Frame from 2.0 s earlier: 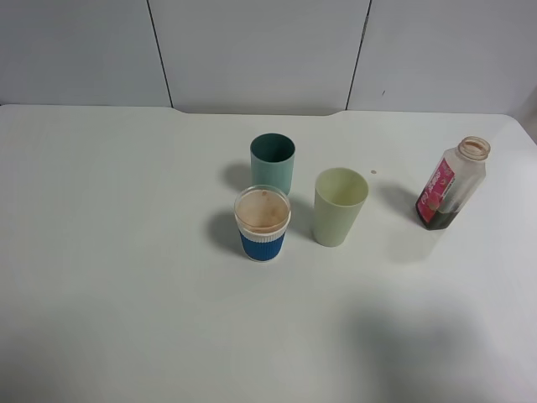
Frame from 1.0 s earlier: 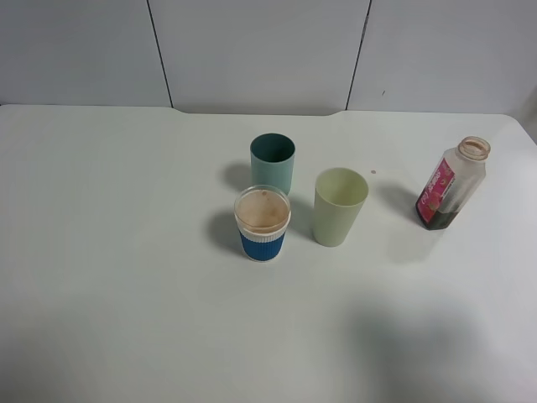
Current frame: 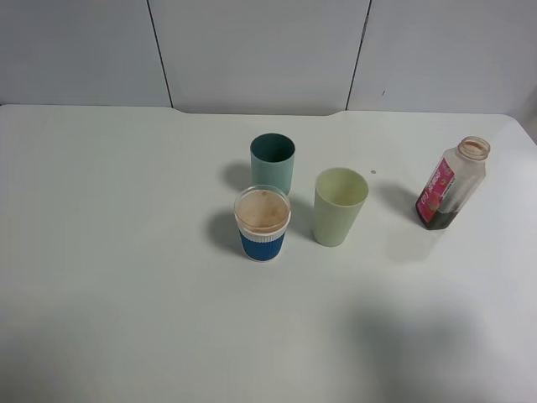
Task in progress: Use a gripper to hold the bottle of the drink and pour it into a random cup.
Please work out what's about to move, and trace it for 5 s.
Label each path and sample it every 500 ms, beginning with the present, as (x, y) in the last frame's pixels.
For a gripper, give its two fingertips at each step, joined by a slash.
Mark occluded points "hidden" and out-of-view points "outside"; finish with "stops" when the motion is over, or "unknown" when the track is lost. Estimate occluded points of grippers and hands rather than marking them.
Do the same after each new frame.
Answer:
clear drink bottle with pink label: (451, 185) (451, 185) (451, 185) (451, 185) (451, 185) (451, 185) (451, 185) (452, 185) (449, 185) (455, 187) (464, 153)
black robot gripper: outside outside outside (467, 210)/(535, 189) (448, 211)/(520, 184) (422, 210)/(492, 183) (412, 196)/(480, 173) (418, 193)/(473, 173) (421, 194)/(467, 177) (428, 188)/(474, 176) (439, 143)/(485, 139)

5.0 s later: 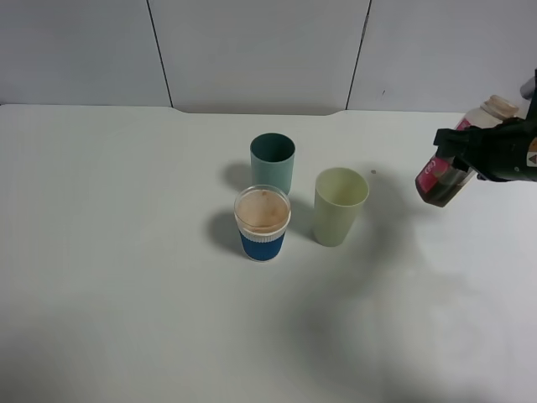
clear drink bottle with pink label: (464, 153) (440, 108) (411, 112) (389, 116) hidden hidden hidden hidden (395, 112) stops
black robot gripper: (439, 143)/(485, 139) (401, 115)/(459, 96) (380, 146)/(431, 91) (369, 170)/(412, 78) (384, 178)/(417, 50) (398, 181)/(410, 40) (410, 179)/(403, 39) (421, 176)/(398, 38) (431, 173)/(394, 38) (432, 173)/(388, 41) (432, 173)/(382, 43)

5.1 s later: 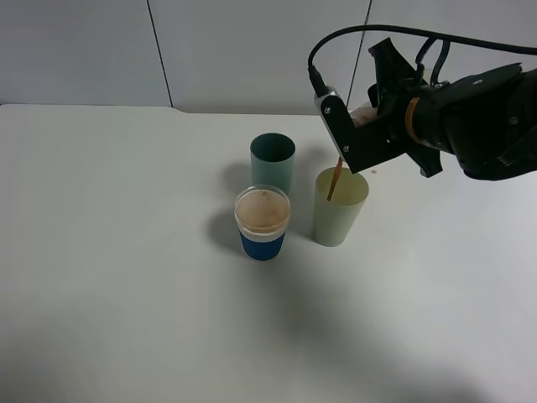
clear drink bottle with pink label: (393, 108) (392, 107) (390, 105) (388, 104) (387, 103) (384, 101) (381, 100) (380, 103) (378, 110) (385, 108) (400, 97)
black robot gripper: (431, 173)/(380, 43) (435, 171)/(377, 44) (439, 169)/(373, 48) (438, 168)/(369, 50) (439, 167)/(368, 50) (440, 161)/(362, 50) (441, 154)/(355, 52) (429, 159)/(360, 49) (406, 173)/(376, 40) (393, 165)/(395, 45) (388, 138)/(418, 61)

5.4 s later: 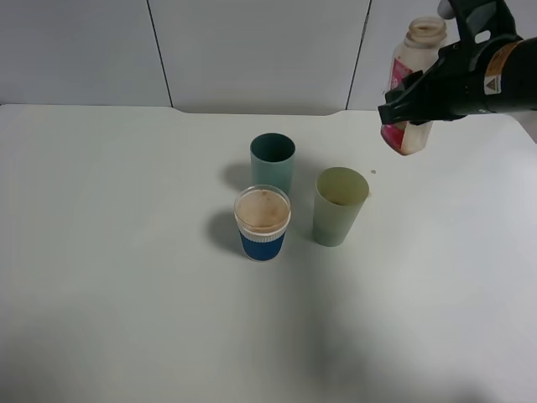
clear drink bottle with pink label: (414, 87) (429, 68) (473, 96) (441, 143) (431, 159) (430, 159) (427, 163) (425, 164) stops
black robot gripper: (383, 113)/(438, 76) (399, 94)/(455, 62) (438, 113)/(490, 91) (412, 154)/(459, 139) (404, 172)/(451, 154) (403, 178)/(450, 153) (400, 179)/(448, 158) (396, 169)/(453, 153) (396, 155)/(462, 141) (416, 124)/(485, 108) (442, 86)/(514, 71)

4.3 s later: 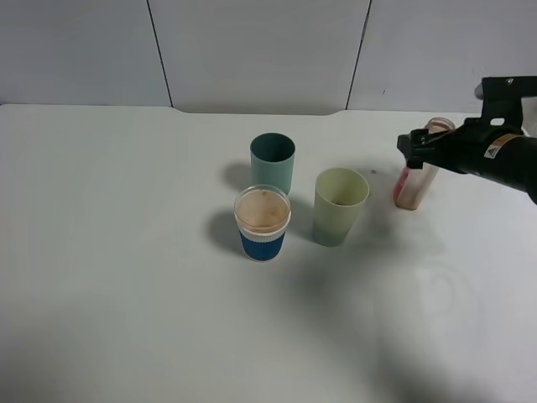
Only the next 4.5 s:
black robot gripper: (401, 147)/(468, 130) (442, 86)/(514, 71) outside outside outside outside outside outside outside outside

